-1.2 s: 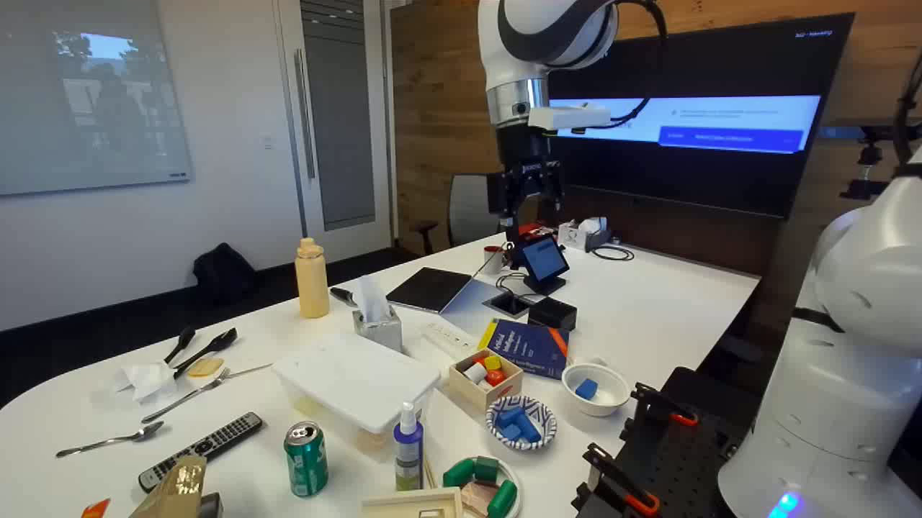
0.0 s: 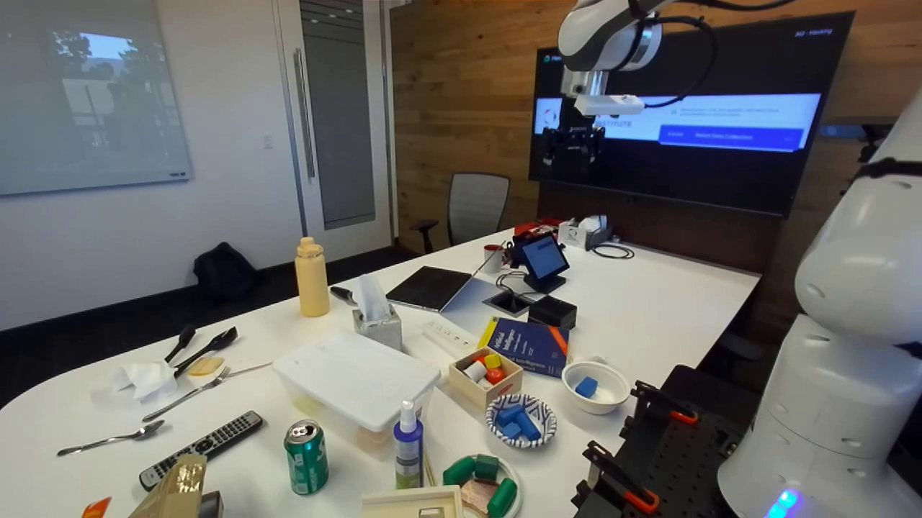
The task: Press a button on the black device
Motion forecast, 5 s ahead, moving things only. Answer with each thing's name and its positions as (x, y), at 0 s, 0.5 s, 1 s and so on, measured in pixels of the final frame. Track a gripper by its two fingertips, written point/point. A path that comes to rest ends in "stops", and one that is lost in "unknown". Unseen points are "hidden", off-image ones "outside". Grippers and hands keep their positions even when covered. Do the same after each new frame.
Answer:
gripper: (581, 173)/(550, 176) (579, 220)/(550, 224) (585, 251)/(558, 255) (582, 280)/(556, 285) (565, 297)/(552, 300) (548, 301)/(548, 301) (549, 311)/(548, 311) (549, 313)/(549, 313) (550, 305)/(550, 305) (541, 246)/(541, 246) (531, 216)/(520, 217)

